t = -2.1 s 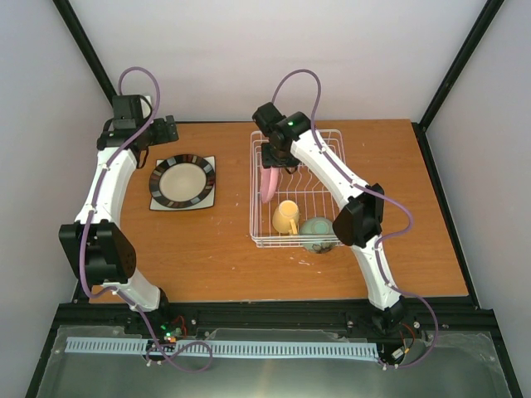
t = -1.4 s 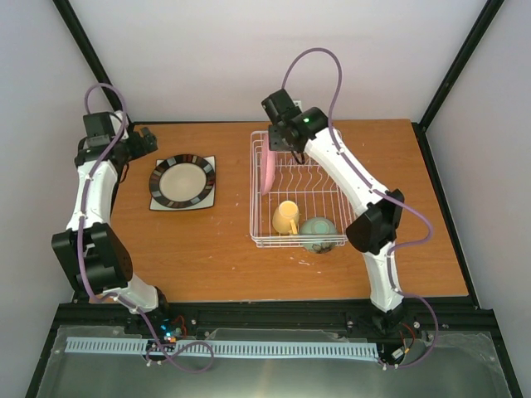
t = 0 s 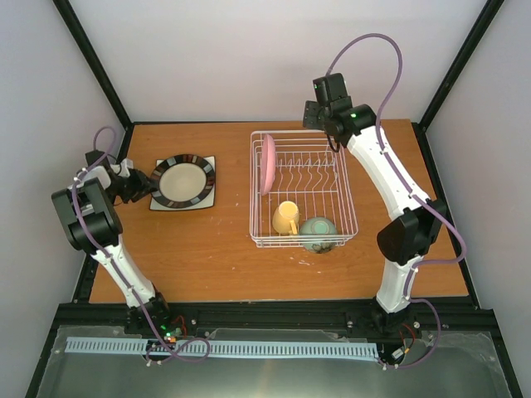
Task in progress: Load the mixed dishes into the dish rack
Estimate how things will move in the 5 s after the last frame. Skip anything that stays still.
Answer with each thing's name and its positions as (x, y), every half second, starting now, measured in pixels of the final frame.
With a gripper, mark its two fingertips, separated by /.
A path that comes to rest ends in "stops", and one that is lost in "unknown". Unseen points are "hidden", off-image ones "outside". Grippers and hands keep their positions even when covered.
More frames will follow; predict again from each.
dark-rimmed cream plate: (183, 181) (183, 179) (183, 178) (182, 174) (181, 172) (182, 174) (183, 175) (185, 164) (186, 149) (196, 141) (205, 136)
robot's left gripper: (149, 191)/(156, 184) (156, 185)/(158, 182) (157, 182)/(158, 180) (150, 164)/(151, 163) (155, 176)/(155, 175) (158, 178)/(158, 177) (156, 178)/(156, 177) (157, 173)/(157, 172) (157, 154)/(157, 154) (161, 147)/(161, 146) (177, 137)/(177, 137)
robot's right gripper: (310, 113)/(333, 116) (309, 114)/(331, 117) (306, 117)/(328, 119) (303, 118)/(325, 120) (268, 121)/(283, 121) (211, 167)/(221, 164) (214, 186)/(224, 182) (213, 183)/(223, 179) (226, 158)/(238, 155) (221, 135)/(232, 135) (224, 134)/(225, 134)

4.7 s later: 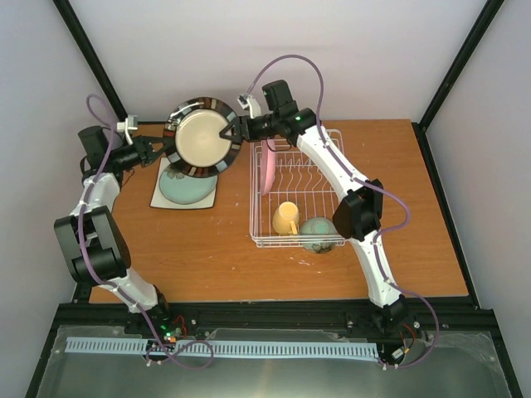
dark-rimmed cream plate: (202, 138) (207, 135) (224, 137) (262, 108) (322, 134) (305, 158) (299, 160) (293, 159) (289, 159) stops
robot's left gripper: (172, 141)/(172, 141) (177, 138)/(178, 136) (161, 114)/(172, 107) (122, 80)/(148, 77) (112, 95)/(141, 87) (112, 112)/(141, 103) (111, 115)/(141, 106) (109, 118)/(140, 109) (110, 121)/(141, 112) (109, 129)/(139, 119) (133, 174)/(137, 168)
robot's right gripper: (220, 136)/(230, 136) (224, 133)/(225, 133) (240, 134)/(241, 135) (276, 109)/(278, 109) (336, 133)/(339, 133) (317, 155)/(319, 155) (308, 159)/(310, 159) (302, 156)/(304, 156) (290, 160)/(299, 161) (287, 160)/(302, 161) (323, 121)/(342, 126)

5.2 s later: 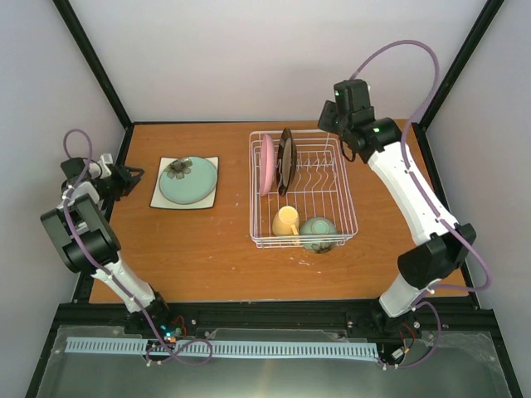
green flower plate: (187, 180) (187, 180) (187, 180) (189, 180) (192, 178) (191, 155) (197, 123) (212, 109) (220, 103) (231, 98) (241, 104)
robot's left gripper: (140, 177)/(143, 171) (160, 191)/(164, 186) (158, 191)/(163, 186) (165, 193)/(170, 187) (171, 187)/(171, 187) (169, 172)/(170, 172) (162, 128)/(162, 128) (188, 117)/(188, 117) (191, 107)/(191, 107) (207, 107)/(207, 107) (214, 109)/(221, 103)
robot's right gripper: (326, 111)/(344, 117) (314, 117)/(332, 122) (315, 116)/(332, 121) (315, 116)/(332, 121) (314, 116)/(332, 121) (306, 111)/(321, 115) (263, 110)/(272, 111) (247, 117)/(252, 120) (247, 118)/(254, 121) (244, 109)/(249, 111) (251, 112)/(252, 112)

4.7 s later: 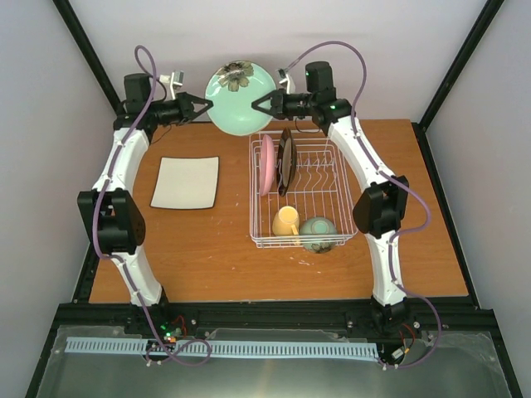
green flower plate: (241, 98) (241, 110) (303, 79) (330, 129) (325, 162) (317, 162) (314, 161) (311, 162) (308, 167) stops
robot's left gripper: (213, 104)/(213, 104) (205, 108)/(219, 99) (121, 74)/(152, 66) (130, 105)/(158, 95) (131, 113)/(159, 102) (128, 111)/(157, 101) (128, 112)/(157, 102) (128, 112)/(158, 102) (129, 114)/(158, 104) (131, 115)/(159, 105) (133, 149)/(149, 134)
robot's right gripper: (252, 107)/(253, 108) (253, 117)/(255, 117) (310, 89)/(313, 90) (335, 149)/(339, 150) (332, 163)/(335, 163) (324, 161)/(328, 161) (323, 160)/(327, 160) (319, 163)/(322, 163) (315, 169)/(318, 169) (311, 161)/(325, 162) (327, 142)/(344, 144)

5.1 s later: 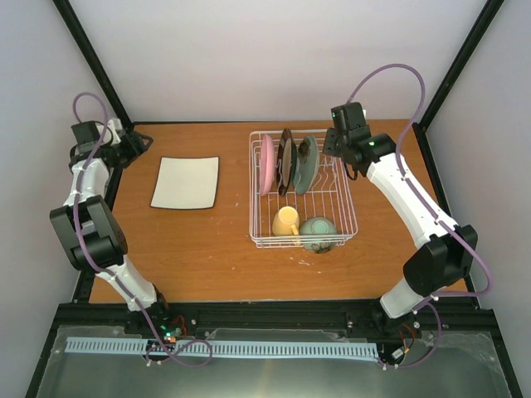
white square plate: (186, 182) (186, 182) (186, 182) (186, 182) (189, 181) (193, 178) (194, 174) (194, 175) (197, 181) (200, 187) (200, 187)
robot's left gripper: (139, 151)/(152, 140) (148, 173)/(156, 168) (150, 189)/(158, 184) (154, 191)/(161, 185) (162, 187)/(162, 187) (165, 185)/(166, 184) (164, 174)/(164, 174) (165, 175)/(166, 175) (172, 192)/(172, 192) (165, 194)/(170, 187) (163, 181)/(167, 175)
robot's right gripper: (331, 139)/(348, 142) (328, 135)/(345, 138) (328, 134)/(344, 137) (329, 132)/(345, 136) (329, 133)/(345, 137) (326, 135)/(342, 138) (325, 134)/(340, 137) (324, 133)/(339, 137) (324, 134)/(338, 138) stops

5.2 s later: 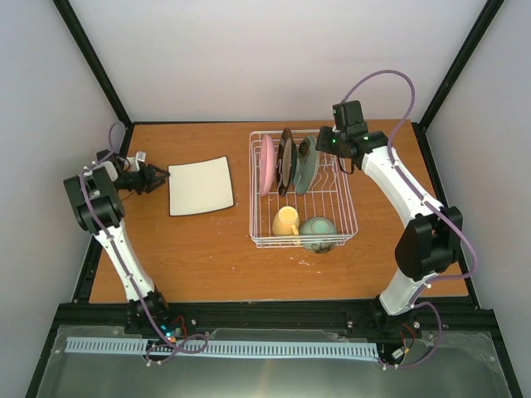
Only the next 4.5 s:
white square plate: (200, 187) (201, 187) (206, 185) (201, 174) (194, 153) (204, 138) (206, 134) (210, 135) (216, 135) (218, 137)
robot's left gripper: (166, 181)/(170, 175) (176, 179)/(179, 174) (183, 175)/(183, 175) (177, 161)/(177, 161) (162, 139)/(162, 139) (170, 116)/(170, 116) (172, 112)/(172, 112) (178, 112)/(178, 112) (186, 112)/(186, 112) (198, 109)/(198, 107)
robot's right gripper: (319, 139)/(333, 142) (318, 139)/(332, 142) (318, 139)/(332, 142) (318, 140)/(332, 143) (310, 138)/(323, 141) (264, 135)/(273, 135) (255, 146)/(261, 147) (245, 145)/(249, 146) (241, 140)/(242, 141) (243, 140)/(243, 140)

